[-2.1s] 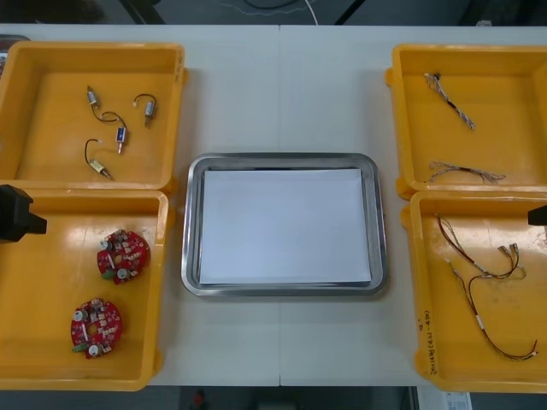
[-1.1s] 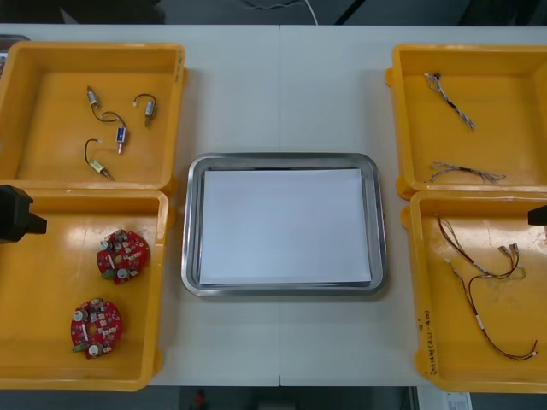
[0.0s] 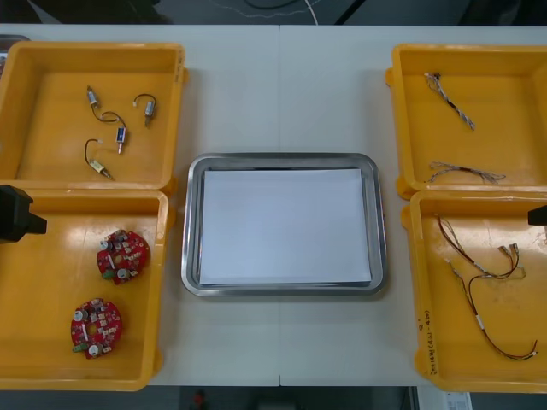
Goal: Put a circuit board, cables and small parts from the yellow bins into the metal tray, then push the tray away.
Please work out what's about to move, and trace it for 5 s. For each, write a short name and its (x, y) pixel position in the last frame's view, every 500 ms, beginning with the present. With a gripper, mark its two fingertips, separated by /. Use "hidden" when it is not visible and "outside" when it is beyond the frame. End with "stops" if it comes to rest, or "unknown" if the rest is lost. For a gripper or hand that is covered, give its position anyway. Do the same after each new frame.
robot's left gripper: (42, 229)/(9, 234) (42, 229)/(9, 234) (42, 229)/(9, 234) (42, 229)/(9, 234) (42, 230)/(9, 234) (41, 234)/(8, 238) (34, 261)/(0, 267) (53, 261)/(25, 280) (70, 286)/(44, 304) (82, 293)/(57, 311) (89, 308)/(64, 325)
robot's right gripper: (529, 220)/outside (529, 220)/outside (529, 220)/outside (529, 220)/outside (529, 220)/outside (529, 231)/outside (531, 283)/outside (506, 284)/(537, 284) (487, 304)/(516, 303) (474, 318)/(501, 317) (468, 325)/(495, 322)

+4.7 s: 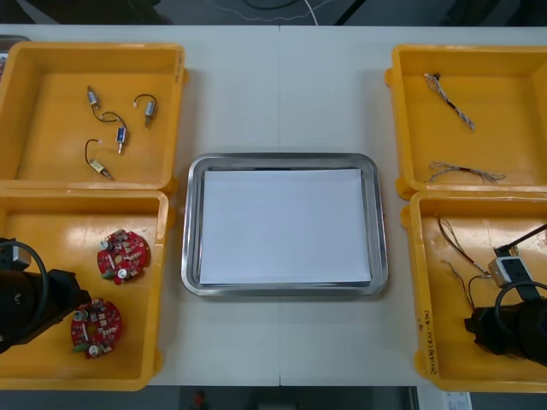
red round circuit board: (96, 328) (96, 328) (94, 330) (85, 323) (77, 317) (79, 294) (119, 265) (170, 259) (223, 257) (234, 257) (234, 256)
red, black and yellow cable: (481, 319) (481, 319) (484, 318) (507, 291) (530, 264) (542, 226) (540, 191) (540, 194) (539, 203) stops
robot's left gripper: (86, 299)/(61, 316) (91, 309)/(66, 326) (82, 314)/(74, 319) (82, 314)/(74, 319) (67, 314)/(59, 319) (64, 280)/(54, 284) (122, 241)/(113, 242) (174, 237)/(165, 236) (234, 235)/(225, 234) (240, 241)/(232, 239) (248, 240)/(222, 236)
robot's right gripper: (467, 324)/(493, 321) (470, 326)/(497, 323) (479, 325)/(486, 324) (489, 327)/(490, 327) (528, 298)/(529, 298) outside outside outside outside stops

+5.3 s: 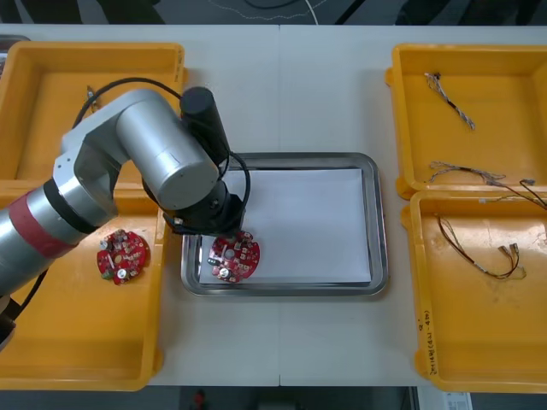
red, black and yellow cable: (539, 202) (497, 208) (429, 210) (361, 212) (319, 221) (317, 239) (316, 249) stops
robot's left gripper: (233, 233)/(206, 230) (204, 206)/(174, 205) (182, 159)/(152, 165) (139, 147)/(110, 157) (111, 114)/(84, 126) (96, 91)/(71, 102) (99, 89)/(76, 100) (95, 93)/(73, 103) (104, 94)/(83, 105) (105, 95)/(87, 104) (101, 105)/(95, 108)
robot's right gripper: outside (511, 222)/(512, 221) (442, 227)/(442, 226) (357, 213)/(358, 212) (317, 221)/(318, 220) (319, 244)/(319, 243) (319, 261)/(322, 236) (321, 254)/(325, 227) (349, 215)/(356, 186) (366, 162)/(380, 134) (446, 114)/(470, 96)

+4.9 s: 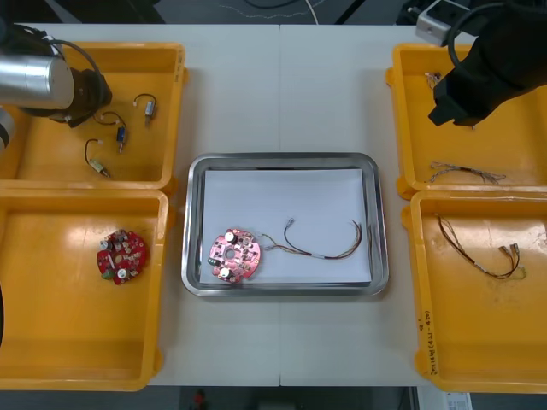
small silver solenoid with wire: (96, 104) (79, 94) (117, 111) (169, 135) (221, 159) (229, 189) (233, 206) stops
robot's left gripper: (100, 101)/(95, 104) (83, 98)/(76, 101) (92, 87)/(84, 89) (178, 112)/(170, 113) (231, 155)/(223, 156) (244, 201)/(237, 200) (244, 201)/(236, 201) (252, 203)/(226, 201) (245, 185)/(217, 185) (196, 136)/(166, 143) (129, 124)/(100, 136)
robot's right gripper: (431, 122)/(454, 101) (491, 101)/(521, 88) (497, 121)/(524, 113) (500, 132)/(523, 120) (495, 152)/(512, 137) (473, 162)/(488, 147) (466, 168)/(481, 153) (463, 173)/(477, 157) (461, 176)/(475, 161) (468, 177)/(480, 160) (468, 186)/(481, 169)

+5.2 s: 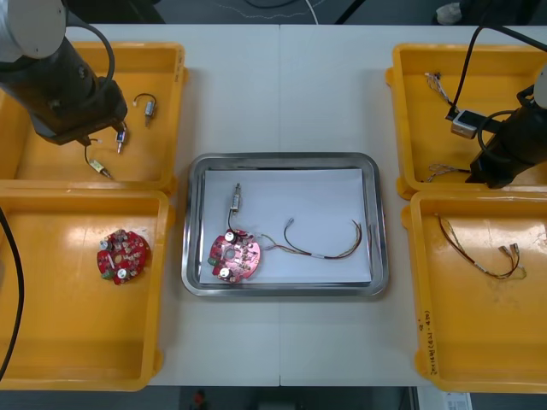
small brass solenoid with wire: (97, 163) (97, 163) (97, 163) (97, 163) (97, 163) (97, 163) (98, 162) (95, 152) (89, 137) (89, 122) (105, 107)
grey and white wire bundle: (462, 173) (463, 171) (464, 169) (463, 157) (459, 137) (453, 113) (395, 139) (351, 167) (323, 189) (322, 196) (323, 195)
robot's left gripper: (119, 131)/(91, 143) (111, 137)/(83, 149) (101, 152)/(73, 162) (104, 155)/(78, 165) (106, 161)/(81, 168) (109, 165)/(84, 171) (110, 165)/(93, 170) (107, 163)/(100, 165) (101, 138)/(93, 140) (90, 122)/(81, 123) (112, 103)/(103, 104)
robot's right gripper: (468, 185)/(481, 168) (467, 181)/(480, 164) (471, 171)/(472, 171) (470, 165)/(470, 165) (501, 139)/(502, 139) (485, 106)/(485, 106) (403, 127)/(403, 126) (349, 173)/(349, 173) (322, 183)/(322, 183) (334, 190)/(334, 189) (331, 205)/(331, 180)

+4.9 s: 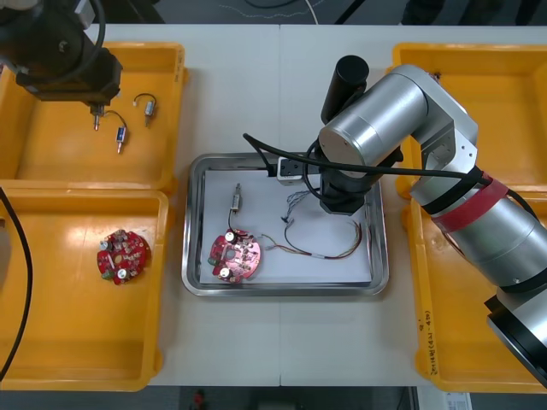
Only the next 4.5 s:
small brass solenoid with wire: (97, 107) (135, 107) (150, 115) (185, 140) (220, 164) (255, 189) (254, 197) (256, 196) stops
robot's left gripper: (105, 104)/(96, 104) (141, 104)/(132, 106) (157, 112)/(148, 113) (211, 151)/(202, 151) (261, 176)/(253, 176) (262, 185)/(255, 185) (262, 193)/(255, 192) (271, 195)/(245, 193) (250, 174)/(220, 173) (215, 141)/(185, 146)
robot's right gripper: (331, 205)/(331, 180) (338, 206)/(338, 177) (341, 149)/(347, 114) (414, 164)/(437, 139) (504, 188)/(536, 179) (534, 219)/outside (531, 229)/outside (532, 230)/outside (523, 231)/outside (487, 246)/(513, 238)

